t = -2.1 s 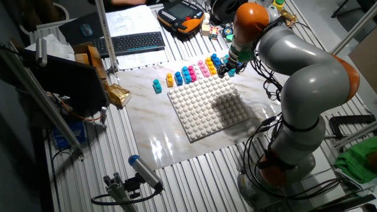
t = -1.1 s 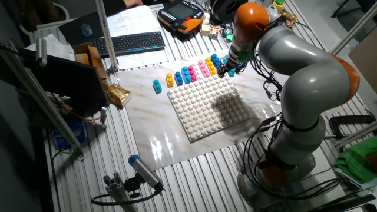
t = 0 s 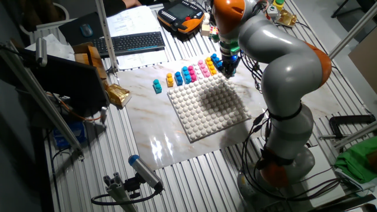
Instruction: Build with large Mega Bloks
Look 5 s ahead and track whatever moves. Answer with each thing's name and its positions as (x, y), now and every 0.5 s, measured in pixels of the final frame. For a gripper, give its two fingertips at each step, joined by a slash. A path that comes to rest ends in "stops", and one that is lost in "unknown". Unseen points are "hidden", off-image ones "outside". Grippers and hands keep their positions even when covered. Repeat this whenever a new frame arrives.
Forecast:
robot gripper: (226, 77)/(229, 77) (227, 77)/(229, 77) (227, 77)/(229, 77) (226, 77)/(229, 76) (225, 70)/(228, 69) (225, 65)/(228, 64) (222, 63)/(230, 62) (220, 61)/(232, 58) (220, 58)/(232, 56) stops

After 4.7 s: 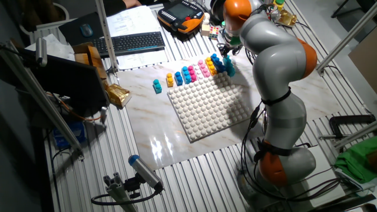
robot gripper: (222, 58)/(233, 55) (223, 59)/(234, 57) (223, 62)/(234, 60) (224, 64)/(233, 62) stops

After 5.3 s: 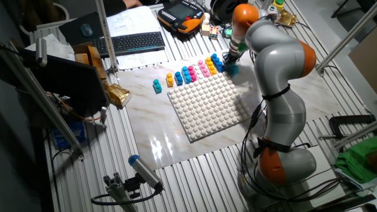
long teal block: (231, 65) (234, 62) (232, 67) (230, 72) (229, 76) (229, 79) stops
robot gripper: (227, 64)/(233, 62) (230, 64)/(237, 62) (228, 68)/(234, 66) (226, 72)/(232, 71) (225, 76)/(231, 75) (225, 79)/(231, 78) stops

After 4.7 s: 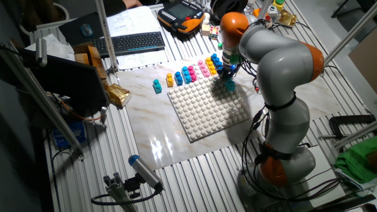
robot gripper: (224, 80)/(230, 78) (224, 82)/(231, 80) (224, 84)/(231, 82) (224, 84)/(231, 82) (222, 84)/(231, 81) (220, 77)/(232, 75) (219, 71)/(231, 68) (217, 67)/(229, 65) (216, 65)/(227, 63) stops

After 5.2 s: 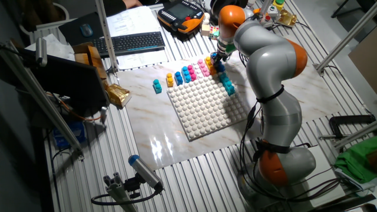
long dark blue block: (218, 63) (219, 63) (219, 63) (222, 62) (224, 63) (224, 66) (223, 70) (224, 72) (224, 74) (221, 82) (221, 85)
robot gripper: (213, 65)/(224, 62) (215, 65)/(222, 63) (216, 65)/(222, 64) (219, 63)/(225, 62) (221, 65)/(227, 63) (221, 68)/(227, 66) (220, 71)/(227, 69) (221, 73)/(227, 71) (221, 75)/(227, 73) (218, 82)/(225, 80) (217, 86)/(224, 84)

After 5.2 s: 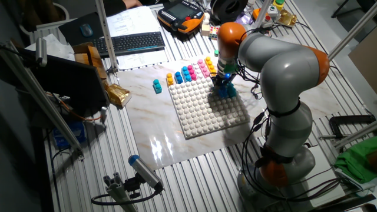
robot gripper: (217, 87)/(223, 85) (216, 89)/(223, 87) (216, 89)/(223, 88) (216, 90)/(222, 88) (215, 90)/(222, 88) (215, 90)/(222, 88) (213, 89)/(223, 87) (212, 85)/(225, 82) (215, 77)/(227, 75) (218, 75)/(226, 73) (220, 73)/(224, 72)

